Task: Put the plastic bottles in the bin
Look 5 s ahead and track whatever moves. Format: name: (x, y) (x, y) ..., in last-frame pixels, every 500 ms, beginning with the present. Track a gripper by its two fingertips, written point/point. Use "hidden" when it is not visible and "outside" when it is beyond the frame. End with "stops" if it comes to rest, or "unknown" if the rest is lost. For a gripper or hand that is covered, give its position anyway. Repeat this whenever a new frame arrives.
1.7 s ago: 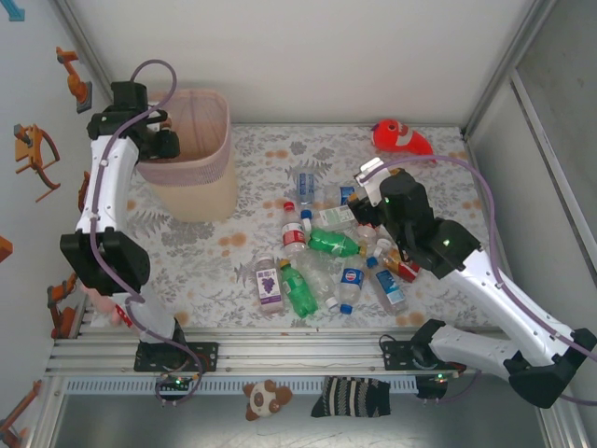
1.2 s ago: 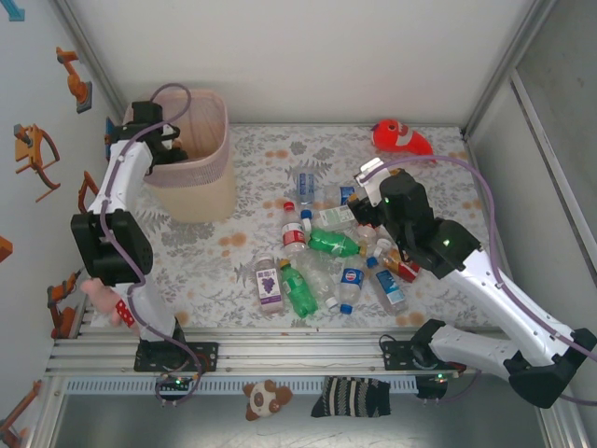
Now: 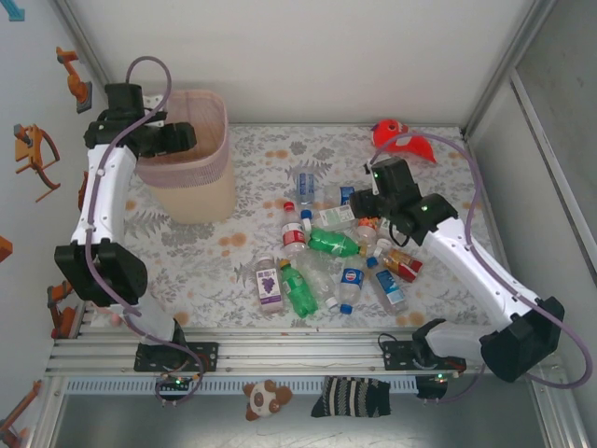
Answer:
clear bottle with green and white label: (388, 225) (388, 225) (388, 225) (390, 224) (391, 224) (393, 224) (398, 208) (378, 182) (346, 169) (332, 162) (328, 159)
robot's left gripper: (167, 142)/(192, 139) (175, 133)/(197, 129) (202, 147)/(220, 143) (208, 147)/(226, 143) (206, 146)/(224, 142) (205, 147)/(224, 143) (205, 147)/(224, 143) (234, 138)/(251, 140) (289, 126)/(300, 146) (322, 139)/(316, 176) (323, 136)/(317, 178)
robot's right gripper: (358, 199)/(387, 192) (372, 203)/(397, 204) (383, 220)/(406, 226) (380, 221)/(403, 228) (382, 226)/(404, 233) (383, 228)/(403, 234) (392, 210)/(413, 214) (368, 186)/(386, 182) (337, 189)/(346, 175) (329, 182)/(335, 163) (327, 178)/(328, 157)

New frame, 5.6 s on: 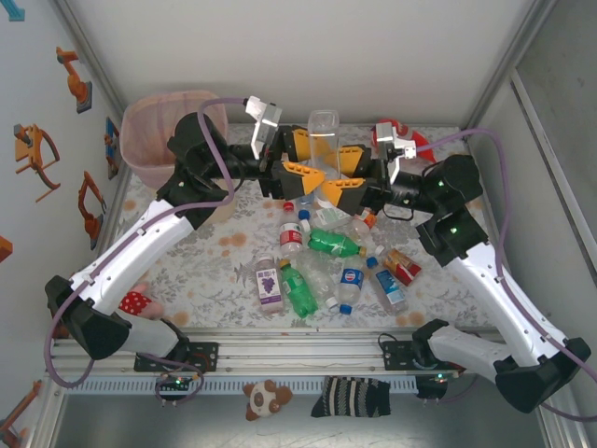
clear bottle with green and white label: (324, 156) (287, 138) (250, 119) (209, 110) (180, 113) hidden hidden hidden hidden hidden hidden
robot's left gripper: (328, 151)/(322, 179) (327, 154)/(323, 179) (278, 122)/(292, 138) (182, 106)/(206, 109) (184, 124)/(204, 124) (201, 168)/(219, 166) (200, 168)/(223, 165) (187, 147)/(212, 144) (174, 134)/(201, 132) (180, 135)/(204, 132) (183, 140)/(207, 137)
robot's right gripper: (323, 184)/(325, 161) (324, 188)/(327, 161) (341, 190)/(359, 162) (348, 178)/(375, 160) (351, 179)/(379, 162) (353, 179)/(381, 162) (355, 181)/(384, 165) (358, 179)/(386, 169) (363, 194)/(390, 194) (356, 217)/(379, 223) (348, 222)/(370, 235)

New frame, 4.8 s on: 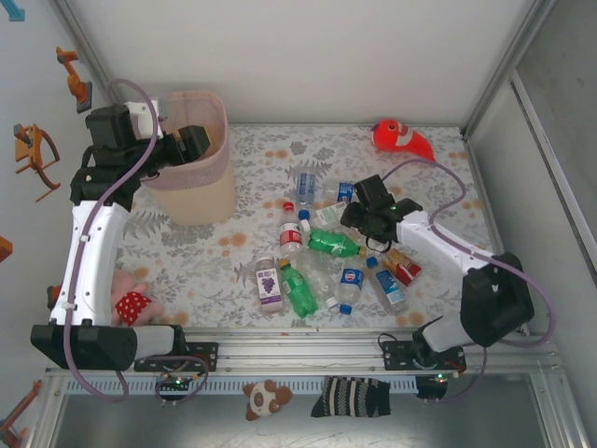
clear bottle with orange cap and label: (364, 222) (364, 222) (364, 222) (368, 218) (386, 198) (367, 181) (347, 164) (342, 162) (339, 164) (336, 164) (318, 153)
robot's left gripper: (184, 139)/(207, 136) (183, 140)/(207, 137) (184, 139)/(207, 135) (185, 138)/(207, 134) (197, 133)/(218, 132) (243, 126)/(258, 135) (297, 136)/(304, 160) (333, 150)/(335, 176) (338, 145)/(340, 166) (339, 147)/(340, 164) (322, 137)/(330, 152)
robot's right gripper: (349, 219)/(372, 229) (348, 224)/(369, 237) (354, 222)/(370, 233) (361, 221)/(376, 232) (372, 203)/(388, 212) (358, 177)/(372, 175) (337, 184)/(348, 171) (331, 187)/(341, 172) (328, 189)/(338, 174) (329, 189)/(339, 174) (331, 190)/(350, 168)

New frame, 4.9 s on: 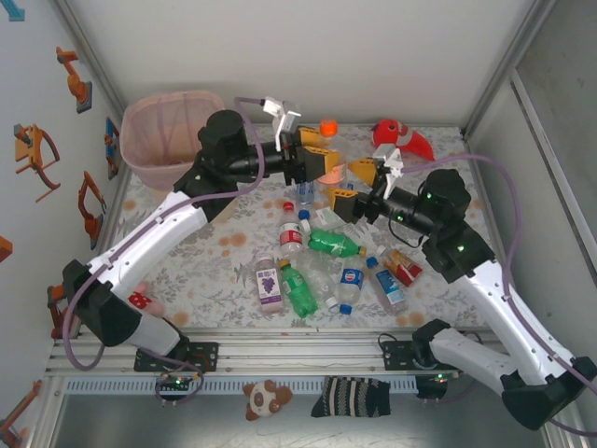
clear bottle with orange cap and label: (331, 161) (266, 118) (225, 127) (185, 137) hidden hidden (173, 156) stops
robot's left gripper: (330, 142)/(336, 158) (259, 108)/(277, 118) (176, 100)/(197, 102) (177, 132)/(195, 130) (186, 158)/(203, 156) (185, 163)/(207, 160) (179, 152)/(202, 149) (173, 131)/(197, 129) (179, 132)/(201, 128) (184, 132)/(206, 128) (184, 131)/(206, 127)
robot's right gripper: (329, 190)/(348, 168) (334, 190)/(356, 170) (335, 188)/(356, 168) (335, 189)/(357, 169) (336, 192)/(358, 172) (338, 192)/(361, 173) (344, 198)/(367, 182) (352, 215)/(375, 201) (367, 241)/(386, 227) (375, 253)/(391, 242) (378, 255)/(391, 247)

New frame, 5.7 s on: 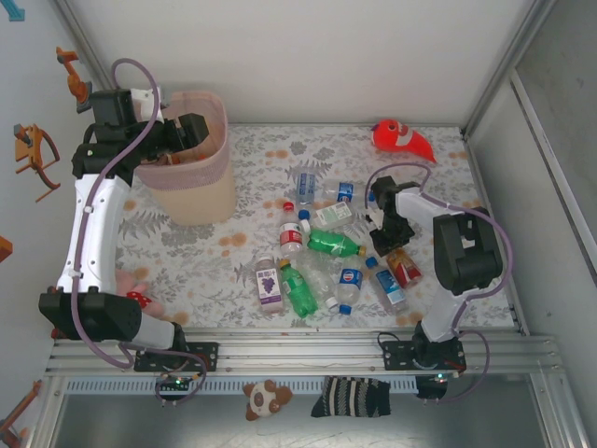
amber tea bottle with red label: (400, 265) (387, 244) (373, 222) (360, 201) (354, 198) (347, 196) (341, 190) (321, 170) (253, 120) (218, 133) (183, 146)
robot's left gripper: (186, 131)/(207, 127) (202, 131)/(222, 130) (249, 139)/(265, 146) (302, 151)/(308, 174) (342, 179)/(338, 210) (349, 196)/(344, 221) (348, 198)/(344, 219) (327, 173)/(331, 192) (239, 121)/(256, 130) (173, 125)/(193, 126) (157, 152)/(177, 152)
robot's right gripper: (384, 253)/(393, 248) (385, 238)/(393, 234) (372, 197)/(381, 194) (353, 177)/(359, 170) (342, 180)/(345, 169) (343, 171)/(346, 161) (343, 172)/(347, 160) (355, 170)/(373, 151) (359, 170)/(380, 155) stops

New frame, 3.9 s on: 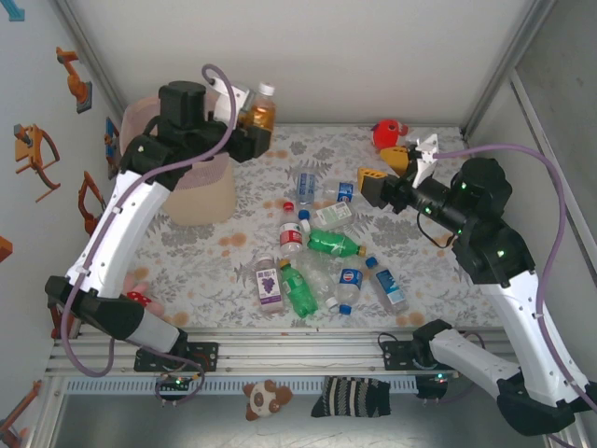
amber tea bottle with red label: (260, 118) (225, 131) (190, 144) (162, 154) hidden (163, 160) stops
robot's left gripper: (255, 124)/(271, 135) (180, 122)/(200, 124) (158, 148)/(178, 149) (161, 163)/(181, 163) (164, 170)/(190, 168) (162, 157)/(190, 156) (161, 141)/(189, 138) (165, 127)/(191, 124) (177, 131)/(199, 127) stops
robot's right gripper: (360, 170)/(380, 155) (359, 171)/(379, 156) (359, 173)/(379, 159) (359, 174)/(379, 161) (359, 175)/(378, 162) (356, 173)/(375, 161) (355, 162)/(374, 160) (353, 174)/(370, 182) (337, 198)/(351, 216) (332, 203)/(344, 226) (329, 205)/(341, 226)

